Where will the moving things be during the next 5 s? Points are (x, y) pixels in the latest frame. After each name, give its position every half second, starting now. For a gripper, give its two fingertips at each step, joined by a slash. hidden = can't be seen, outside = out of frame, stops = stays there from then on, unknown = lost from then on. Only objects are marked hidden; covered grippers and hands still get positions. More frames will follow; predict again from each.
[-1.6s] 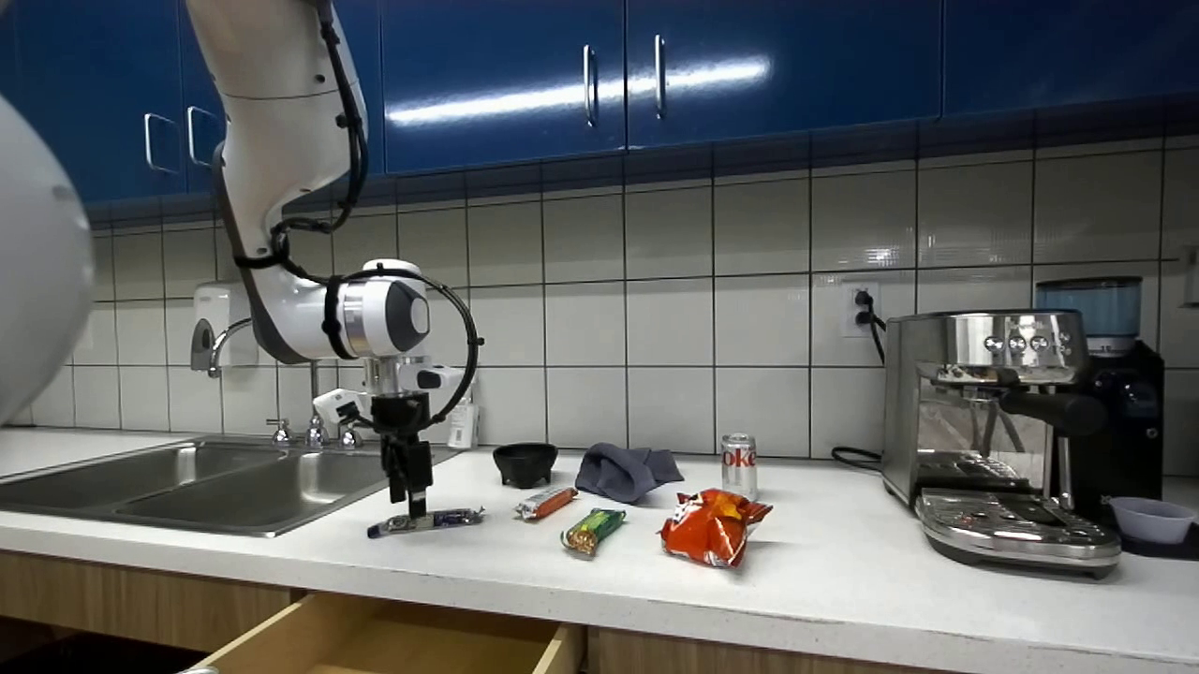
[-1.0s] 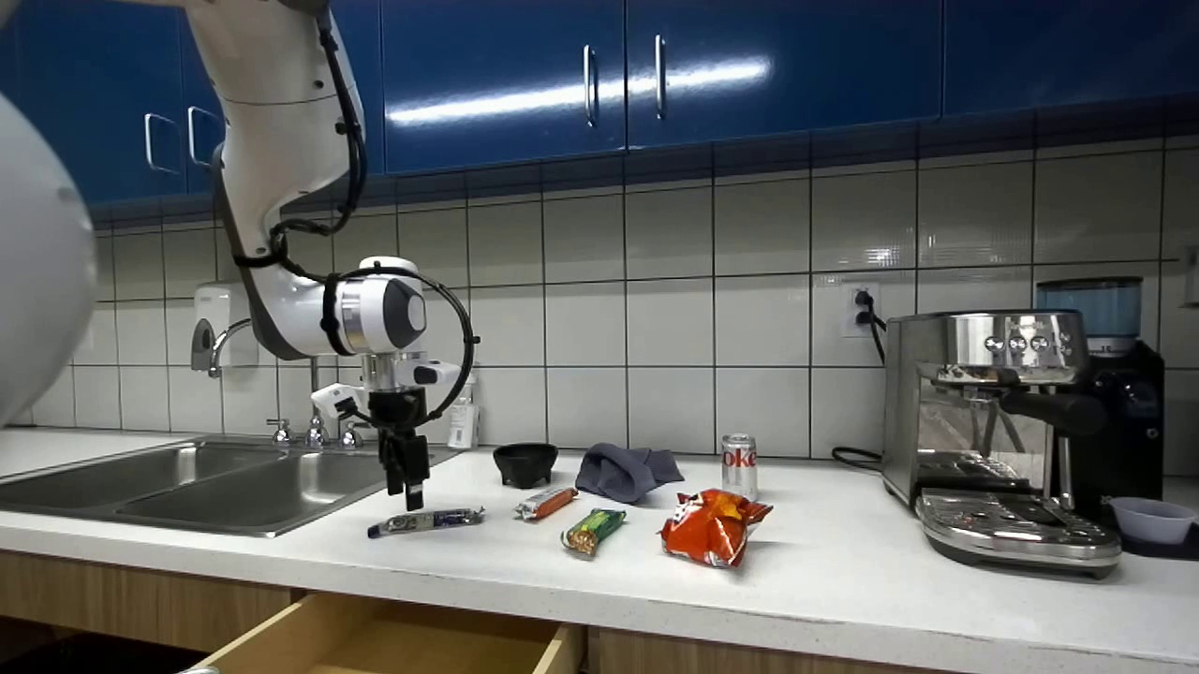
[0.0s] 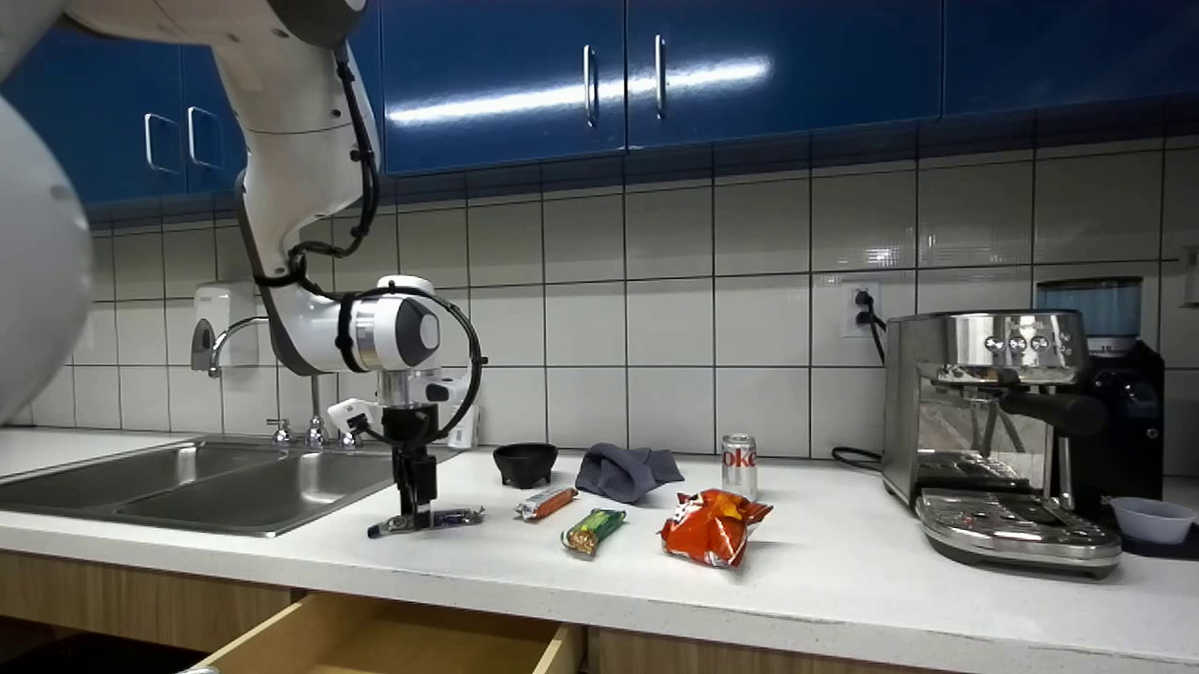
dark blue snack bar: (427, 520) (433, 520) (438, 520) (435, 523) (427, 526) (411, 530) (389, 563) (371, 604) hidden hidden hidden
gripper: (424, 527)/(408, 514) (423, 529)/(417, 524) (431, 529)/(426, 523) (437, 531)/(431, 523) (428, 538)/(422, 530) (408, 536)/(402, 527) (384, 571)/(379, 560) (362, 621)/(359, 608) (359, 646)/(359, 631) (361, 659)/(360, 622) (390, 642)/(379, 600)

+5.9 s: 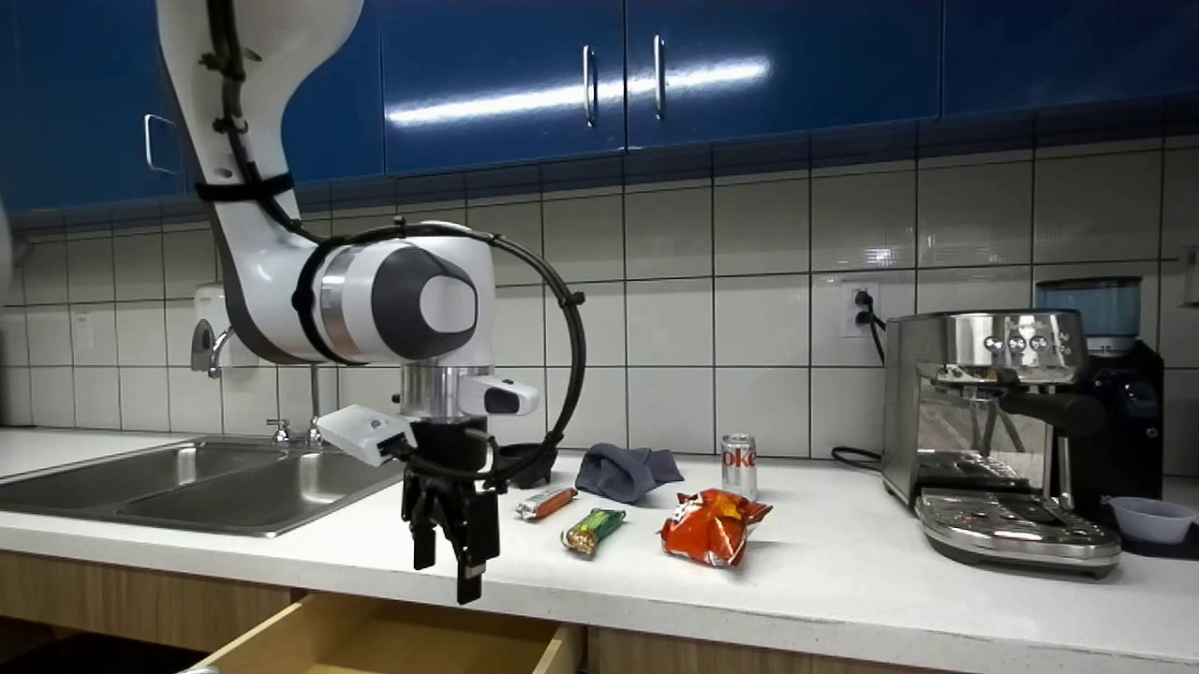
gripper: (469, 599)/(423, 570) (525, 584)/(460, 561) (560, 555)/(490, 538) (583, 546)/(517, 533) (598, 547)/(536, 534) (610, 543)/(552, 528) (614, 537)/(558, 523) (598, 540)/(569, 533) (596, 540)/(571, 533) (596, 529)/(572, 522) (582, 526)/(556, 519)

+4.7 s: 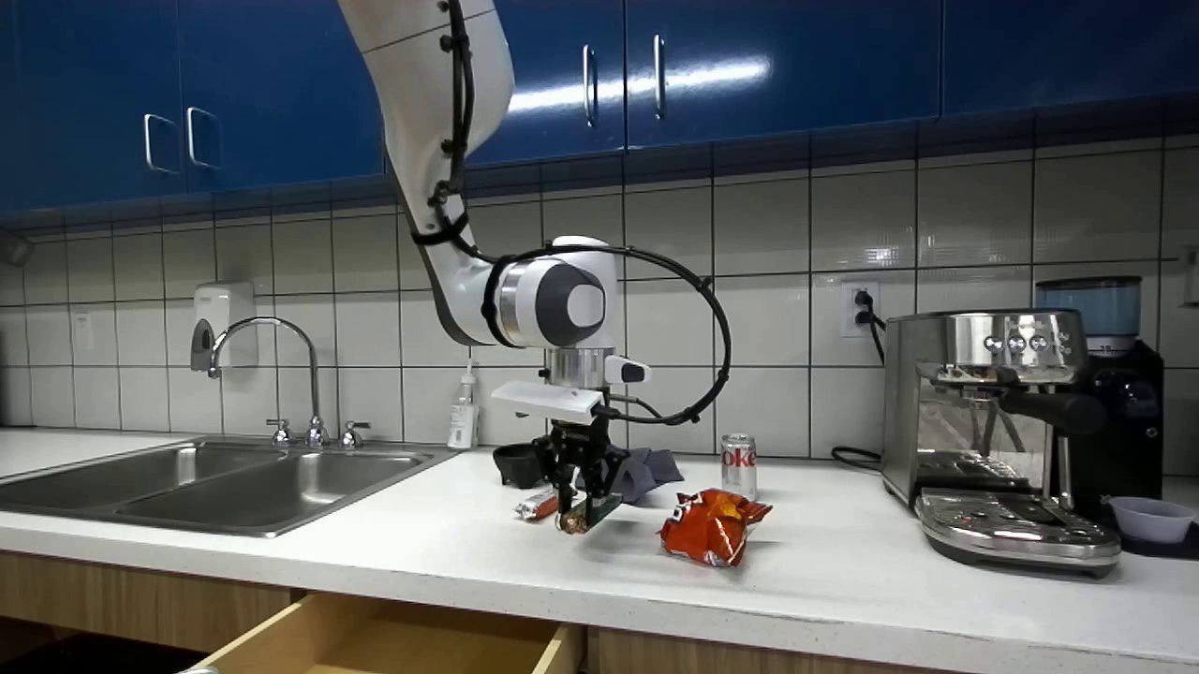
green snack bar: (588, 511) (556, 534) (524, 557) (473, 592) (443, 604) hidden hidden hidden hidden hidden hidden
gripper: (592, 523)/(567, 517) (570, 535)/(543, 528) (531, 566)/(501, 559) (478, 603)/(443, 597) (441, 617)/(404, 613) (439, 620)/(398, 616) (465, 608)/(380, 598) (481, 565)/(400, 558) (504, 525)/(429, 521) (517, 523)/(447, 520) (516, 523)/(447, 521)

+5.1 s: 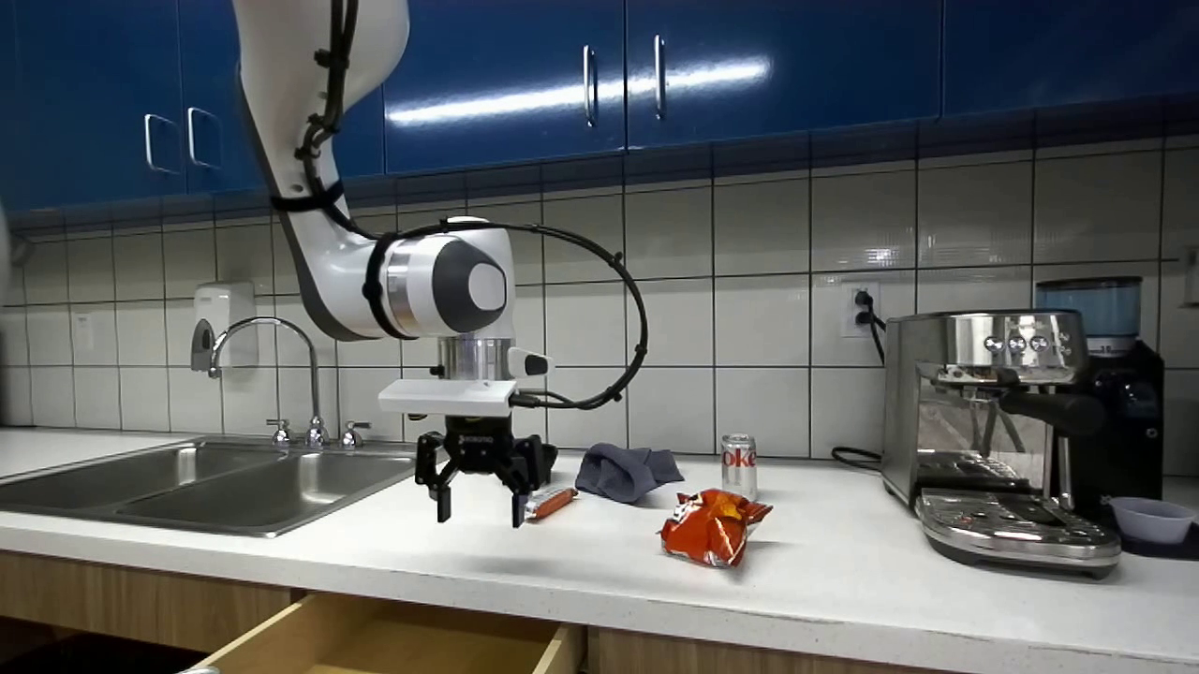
orange and silver snack bar: (545, 504) (545, 504) (545, 504) (545, 504) (545, 504) (545, 504) (545, 504) (545, 504) (545, 502) (538, 492) (526, 484)
gripper: (516, 524)/(447, 521) (534, 514)/(466, 512) (545, 504)/(480, 503) (548, 497)/(488, 496) (553, 492)/(499, 490) (561, 493)/(512, 490) (567, 497)/(520, 493) (567, 503)/(532, 499) (561, 504)/(540, 502) (558, 492)/(537, 490) (545, 487)/(523, 485)

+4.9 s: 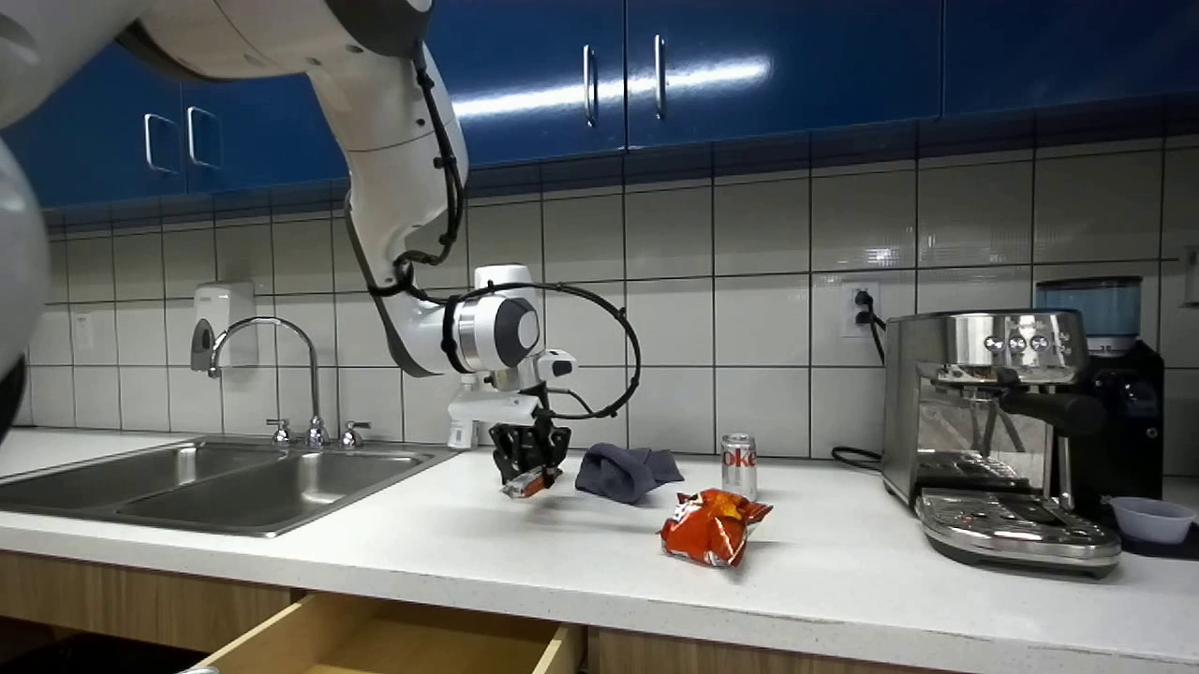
orange and silver snack bar: (530, 481) (516, 494) (495, 507) (473, 521) (451, 535) (429, 562) (424, 596) (410, 631) hidden hidden hidden
gripper: (549, 485)/(527, 483) (534, 497)/(511, 495) (529, 511)/(503, 510) (514, 523)/(488, 522) (479, 537)/(452, 535) (455, 564)/(426, 561) (458, 597)/(426, 596) (448, 623)/(412, 623) (463, 618)/(392, 617) stops

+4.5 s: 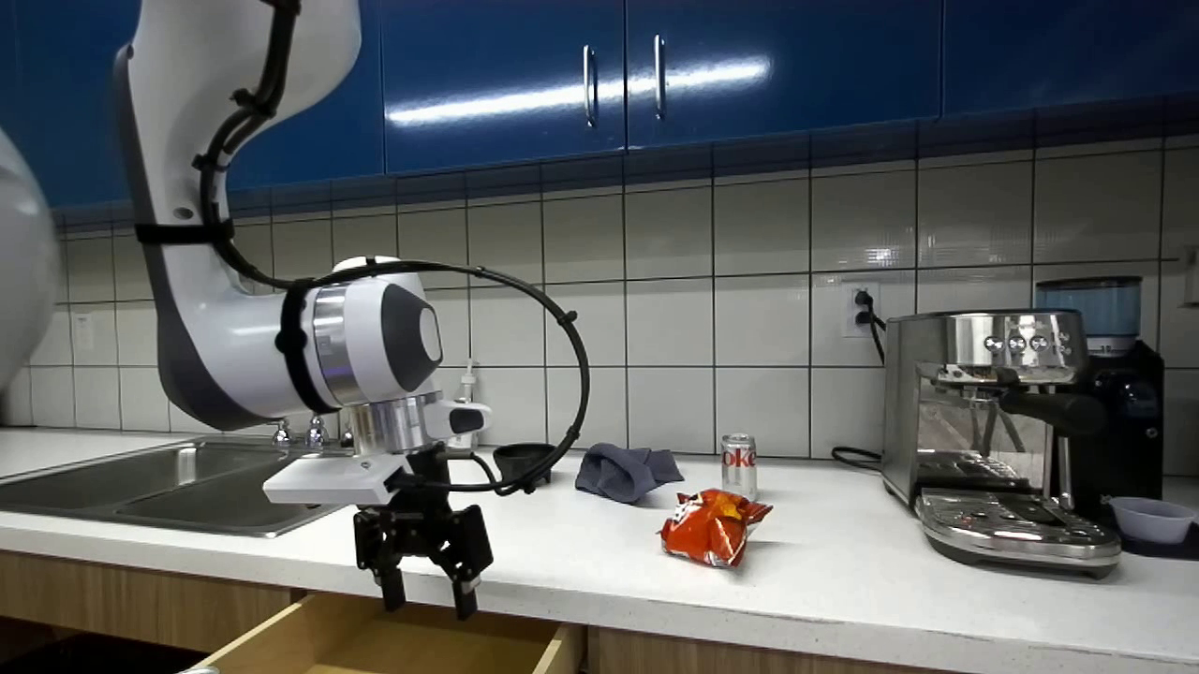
gripper: (466, 613)/(396, 608) (465, 615)/(395, 611) (456, 646)/(386, 636) outside outside outside outside outside outside outside outside

